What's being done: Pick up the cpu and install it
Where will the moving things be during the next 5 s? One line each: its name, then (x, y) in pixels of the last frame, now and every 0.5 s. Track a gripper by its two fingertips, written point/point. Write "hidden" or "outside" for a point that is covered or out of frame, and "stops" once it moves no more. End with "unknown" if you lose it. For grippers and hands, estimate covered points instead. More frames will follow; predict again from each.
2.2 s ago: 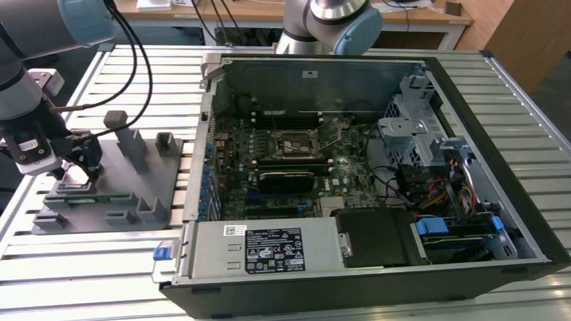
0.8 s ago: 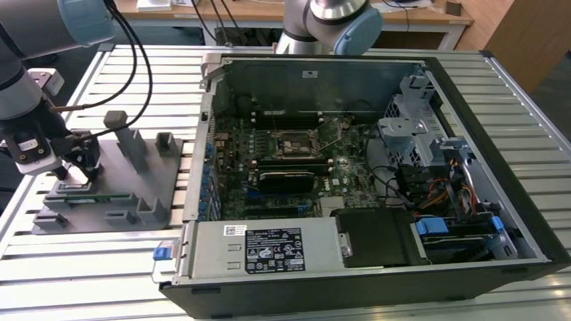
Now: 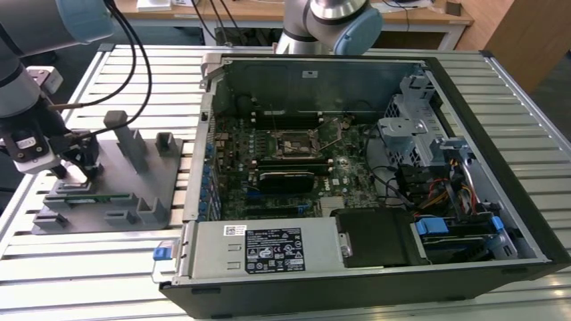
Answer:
silver square CPU: (76, 175) (75, 174) (74, 172) (73, 171) (72, 170) (71, 169) (70, 168) (69, 166) (68, 164) (66, 162) (63, 160)
gripper: (94, 188)/(70, 189) (94, 187)/(69, 188) (93, 186)/(68, 187) (93, 186)/(68, 187) (92, 185)/(67, 186) (92, 184)/(67, 186) (91, 183)/(65, 184) (89, 181)/(64, 182) (88, 179)/(62, 181) (86, 177)/(60, 179) (84, 175)/(58, 176)

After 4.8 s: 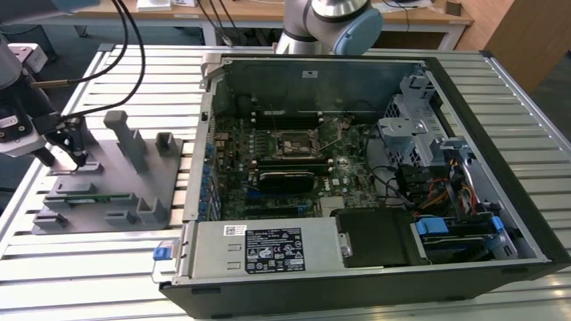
silver square CPU: (64, 160) (62, 159) (60, 156) (58, 154) (56, 152) (54, 149) (51, 147) (48, 144) (45, 140) (40, 135) (36, 130)
gripper: (85, 176)/(59, 177) (83, 174)/(56, 175) (81, 172)/(55, 173) (80, 169)/(53, 171) (78, 167)/(51, 168) (75, 164)/(48, 165) (73, 161)/(45, 163) (71, 158)/(42, 160) (68, 155)/(39, 156) (64, 150)/(35, 151) (61, 146)/(31, 147)

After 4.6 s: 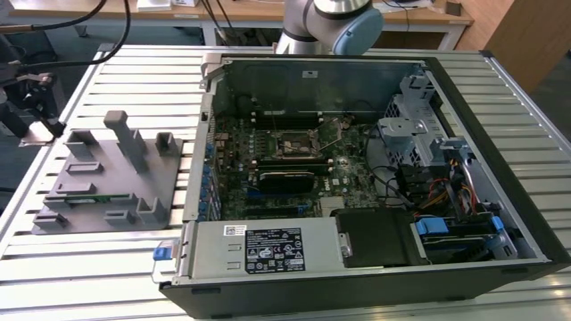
silver square CPU: (39, 134) (35, 129) (30, 124) (26, 120) (21, 114) (16, 107) (11, 101) (6, 95) (2, 89) stops
gripper: (63, 149)/(34, 151) (60, 145)/(30, 146) (57, 141)/(26, 142) (53, 136)/(22, 138) (50, 131)/(18, 133) (45, 126)/(13, 127) (41, 120)/(8, 121) (36, 113)/(2, 115) (30, 107)/outside stops

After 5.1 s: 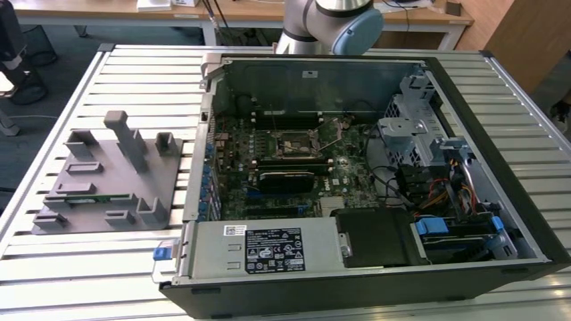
silver square CPU: (0, 86) (2, 85) (5, 85) (7, 85) (10, 85) (14, 85) (18, 85) (23, 85) (27, 86) (31, 86) (34, 86)
gripper: (29, 104)/outside (33, 104)/outside (37, 104)/(2, 106) (39, 104)/(5, 106) (41, 104)/(6, 106) (45, 104)/(11, 106) (49, 105)/(15, 106) (54, 104)/(20, 106) (57, 104)/(23, 106) (61, 105)/(27, 106) (64, 105)/(30, 106)

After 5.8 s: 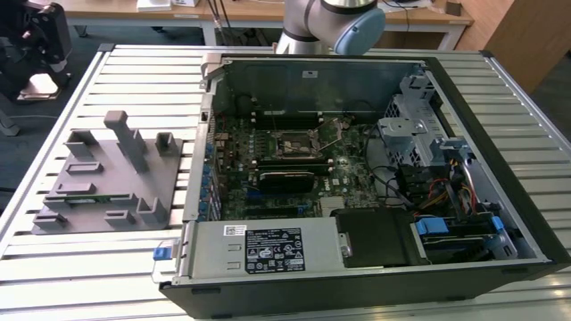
silver square CPU: (40, 86) (43, 87) (46, 87) (49, 87) (51, 88) (54, 88) (56, 89) (58, 89) (60, 89) stops
gripper: (70, 105)/(36, 106) (72, 105)/(38, 107) (75, 106)/(41, 107) (77, 106)/(44, 107) (80, 106)/(46, 107) (82, 106)/(48, 108) (83, 107)/(50, 108) (85, 107)/(52, 108) (88, 107)/(55, 109) stops

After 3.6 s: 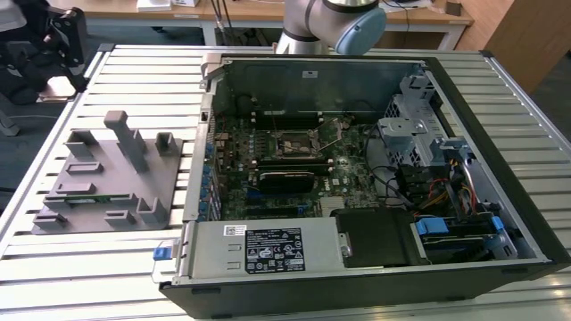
silver square CPU: (59, 89) (61, 89) (63, 90) (65, 90) (66, 90) (68, 90) (70, 91) (72, 91) (74, 91) stops
gripper: (86, 107)/(53, 108) (88, 107)/(55, 109) (90, 107)/(57, 109) (91, 108)/(58, 109) (92, 108)/(59, 109) (94, 108)/(61, 110) (96, 108)/(63, 110) (97, 109)/(65, 110) (99, 109)/(67, 110) stops

